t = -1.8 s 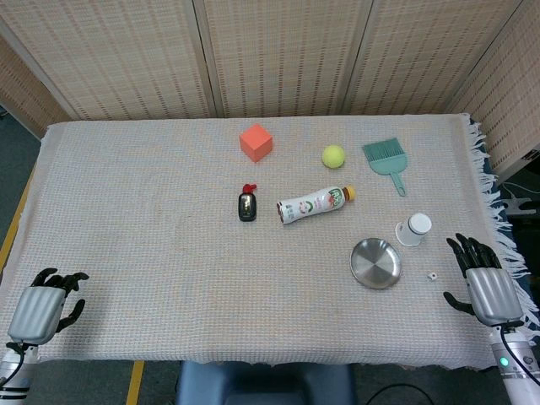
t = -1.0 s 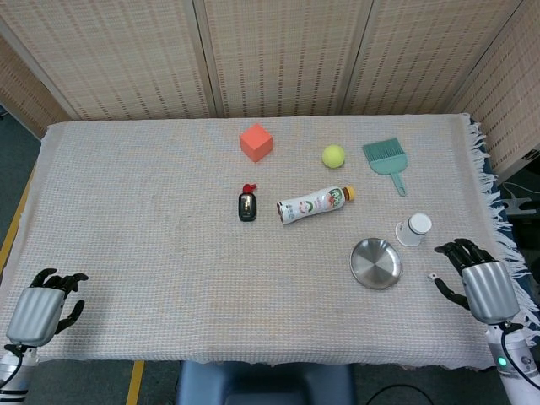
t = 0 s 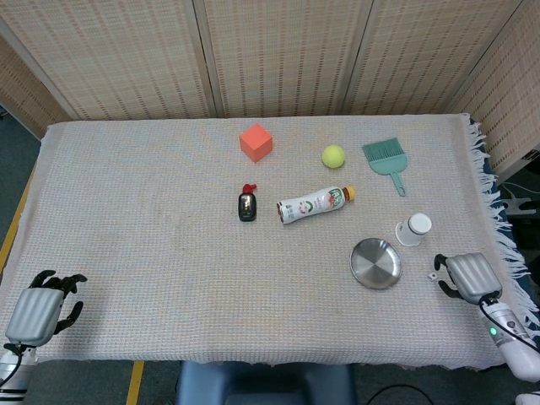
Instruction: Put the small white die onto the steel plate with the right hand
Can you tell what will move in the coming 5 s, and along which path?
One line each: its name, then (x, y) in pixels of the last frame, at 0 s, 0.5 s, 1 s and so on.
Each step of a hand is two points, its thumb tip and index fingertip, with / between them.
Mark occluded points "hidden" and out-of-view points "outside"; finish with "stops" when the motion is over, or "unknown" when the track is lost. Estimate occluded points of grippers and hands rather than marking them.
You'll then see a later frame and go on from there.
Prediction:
small white die: (432, 276) (432, 276) (432, 276) (432, 276) (432, 278) (425, 275) (401, 269) (369, 256) stops
right robot hand: (440, 282)/(437, 268) (441, 280)/(438, 266) (440, 283)/(435, 269) (435, 284)/(431, 270) (434, 283)/(431, 273) (425, 280)/(424, 270) (402, 274)/(400, 264) (397, 265)/(387, 233) (429, 255)/(424, 215) (424, 249)/(420, 217) (417, 245)/(413, 217)

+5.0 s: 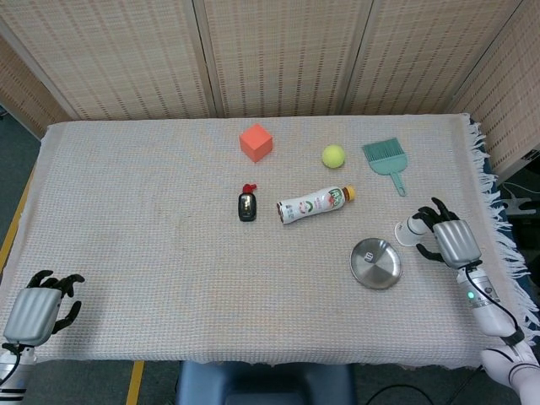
white paper cup: (412, 230) (412, 230) (412, 230) (412, 230) (412, 230) (413, 231) (417, 234) (400, 237) (382, 246) (375, 255) (373, 260)
right robot hand: (417, 245)/(413, 217) (410, 242)/(405, 213) (407, 242)/(401, 211) (406, 243)/(401, 211) (406, 243)/(401, 214) (407, 244)/(403, 221) (410, 244)/(410, 226) (395, 245)/(395, 229) (378, 254)/(376, 238) (369, 262)/(367, 246) (366, 268)/(364, 252)

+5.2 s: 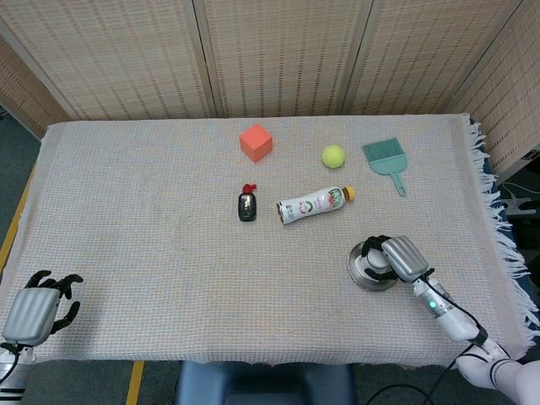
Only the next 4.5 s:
white paper cup: (373, 262) (384, 254) (385, 257) (387, 258) (383, 261) (380, 264) (397, 249) (414, 240) (409, 238) (408, 239)
round steel plate: (373, 266) (381, 259) (376, 267) stops
right robot hand: (366, 270)/(364, 254) (375, 259)/(374, 247) (374, 263)/(373, 251) (376, 264)/(375, 253) (372, 265)/(372, 256) (369, 268)/(370, 258) (386, 252)/(388, 243) (405, 248)/(405, 230) (408, 260)/(405, 221) (408, 267)/(407, 219)

